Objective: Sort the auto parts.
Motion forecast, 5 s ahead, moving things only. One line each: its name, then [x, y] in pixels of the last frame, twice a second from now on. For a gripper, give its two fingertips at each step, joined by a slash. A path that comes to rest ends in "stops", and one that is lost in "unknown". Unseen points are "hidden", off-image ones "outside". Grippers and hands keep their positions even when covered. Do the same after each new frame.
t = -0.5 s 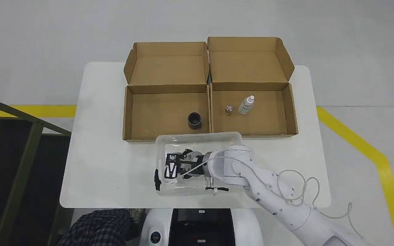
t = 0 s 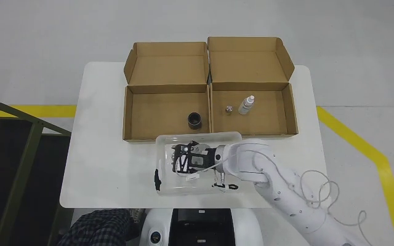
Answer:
silver metal cylindrical part: hidden hidden [211, 131] [209, 126] [198, 117] hidden hidden hidden hidden hidden hidden
robot's right gripper: [173, 162]/[174, 150] [180, 153]/[182, 141] [199, 138]/[202, 125] [204, 132]/[207, 120] [189, 122]/[193, 112] [183, 111]/[188, 102] [184, 103]/[189, 96] [184, 102]/[189, 95] [184, 103]/[189, 97] [180, 107]/[190, 95] [169, 108]/[180, 90]

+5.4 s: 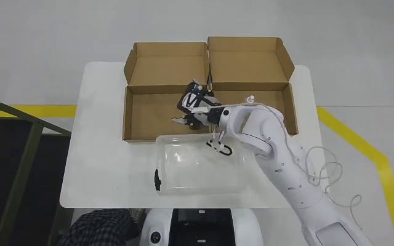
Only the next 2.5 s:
robot's right gripper: [172, 122]/[193, 83] [202, 128]/[231, 85] [254, 127]/[292, 96] [286, 141]/[328, 118] [292, 144]/[333, 121] [292, 144]/[333, 121]

